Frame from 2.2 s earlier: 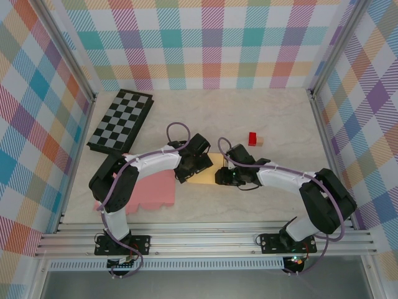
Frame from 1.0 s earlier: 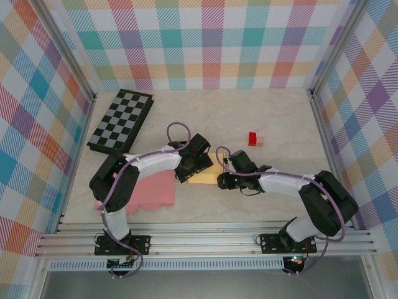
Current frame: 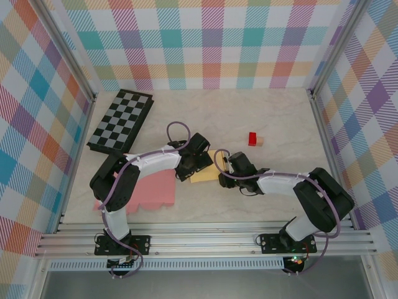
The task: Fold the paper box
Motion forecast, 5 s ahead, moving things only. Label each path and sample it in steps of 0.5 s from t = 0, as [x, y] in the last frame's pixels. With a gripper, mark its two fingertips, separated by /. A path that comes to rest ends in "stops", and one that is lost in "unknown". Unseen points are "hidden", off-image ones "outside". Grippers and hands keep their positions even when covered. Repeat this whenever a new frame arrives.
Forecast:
robot's left gripper: [188, 175]/[207, 165] [188, 175]/[207, 165] [187, 174]/[207, 164] [190, 158]/[210, 151] [195, 138]/[212, 134] [199, 149]/[214, 145] [196, 161]/[211, 157] [197, 152]/[212, 147] [200, 152]/[215, 148] [203, 155]/[218, 150] [206, 154]/[222, 151]
robot's right gripper: [222, 178]/[228, 176] [224, 175]/[231, 173] [225, 177]/[232, 177] [223, 180]/[228, 181] [221, 181]/[224, 182] [223, 179]/[226, 180] [224, 167]/[227, 168] [233, 164]/[235, 166] [230, 168]/[230, 168] [229, 164]/[229, 164] [226, 162]/[227, 162]

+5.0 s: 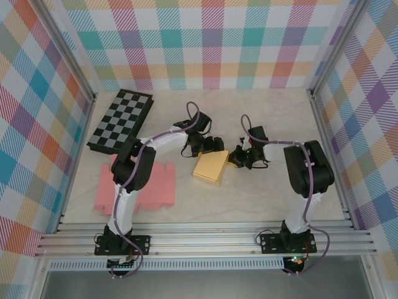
yellow paper box: [211, 166] [212, 165] [212, 165] [212, 165] [212, 165] [212, 166] [213, 165] [213, 165] [215, 164] [217, 163] [219, 163]
robot's left gripper: [206, 154]/[222, 151] [205, 154]/[222, 151] [191, 155]/[208, 150] [192, 171]/[208, 166] [196, 172]/[212, 168] [195, 175]/[212, 170] [197, 176]/[214, 171] [197, 174]/[214, 168] [196, 171]/[214, 166] [186, 161]/[204, 156] [199, 176]/[216, 169]
robot's right gripper: [226, 162]/[227, 162] [228, 163]/[228, 163] [235, 168]/[235, 168] [224, 184]/[224, 184] [220, 185]/[220, 185] [221, 187]/[222, 188] [219, 187]/[220, 187] [216, 185]/[216, 185] [217, 183]/[218, 184] [226, 172]/[235, 174] [227, 155]/[238, 153]

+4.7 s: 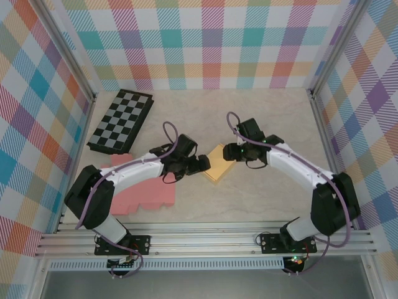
yellow paper box: [218, 163] [219, 162] [220, 153] [224, 133] [230, 123] stops
pink paper box blank: [135, 185] [135, 185] [135, 185] [135, 185] [135, 185] [135, 185] [135, 185] [140, 184] [152, 180] [166, 178] [180, 176]
robot's left gripper: [188, 172]/[206, 167] [200, 176]/[217, 169] [201, 170]/[217, 163] [207, 136]/[222, 131] [217, 122]/[231, 117] [207, 122]/[223, 118] [157, 143]/[177, 138] [146, 182]/[165, 175] [182, 180]/[201, 177] [179, 163]/[199, 161] [125, 171]/[145, 160]
robot's right gripper: [227, 155]/[238, 154] [225, 155]/[236, 152] [224, 152]/[232, 150] [231, 128]/[239, 128] [240, 122]/[249, 124] [243, 114]/[253, 115] [242, 129]/[253, 129] [226, 143]/[236, 142] [236, 140]/[249, 139] [226, 136]/[238, 133] [177, 143]/[183, 135]

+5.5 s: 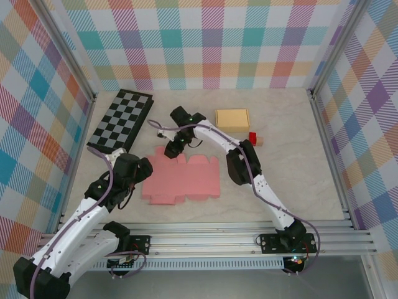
pink paper box blank: [180, 176] [191, 167] [203, 160] [210, 161] [213, 158] [212, 153] [216, 167] [216, 172] [213, 173] [206, 173] [215, 176]
robot's left gripper: [125, 174]/[144, 164] [126, 174]/[146, 164] [148, 159]/[166, 151] [166, 148]/[180, 143] [177, 138]/[181, 138] [181, 138]/[181, 138] [188, 144]/[188, 144] [190, 148]/[190, 148] [190, 148]/[190, 148] [186, 144]/[190, 147] [170, 132]/[182, 138]
robot's right gripper: [166, 156]/[169, 151] [173, 143]/[174, 143] [216, 133]/[217, 133] [233, 130]/[233, 130] [235, 131]/[235, 131] [237, 123]/[245, 114] [216, 130]/[215, 116] [214, 141]/[210, 129] [217, 141]/[214, 132] [218, 141]/[218, 141] [226, 144]/[226, 144]

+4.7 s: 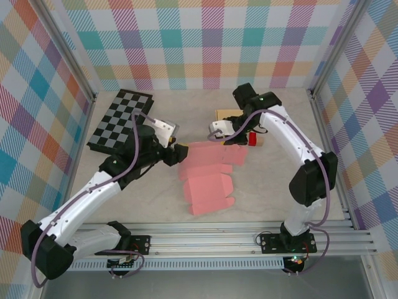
pink paper box blank: [211, 174] [216, 175] [218, 173] [217, 170] [212, 167] [206, 169] [202, 169] [204, 171] stops
robot's left gripper: [176, 140]/[187, 146] [178, 136]/[190, 142] [190, 143]/[199, 150] [194, 147]/[202, 155] [198, 145]/[206, 152] [196, 139]/[206, 147] [176, 136]/[191, 146] [169, 134]/[186, 142] [185, 137]/[199, 147] [198, 145]/[199, 146] [169, 140]/[185, 147]

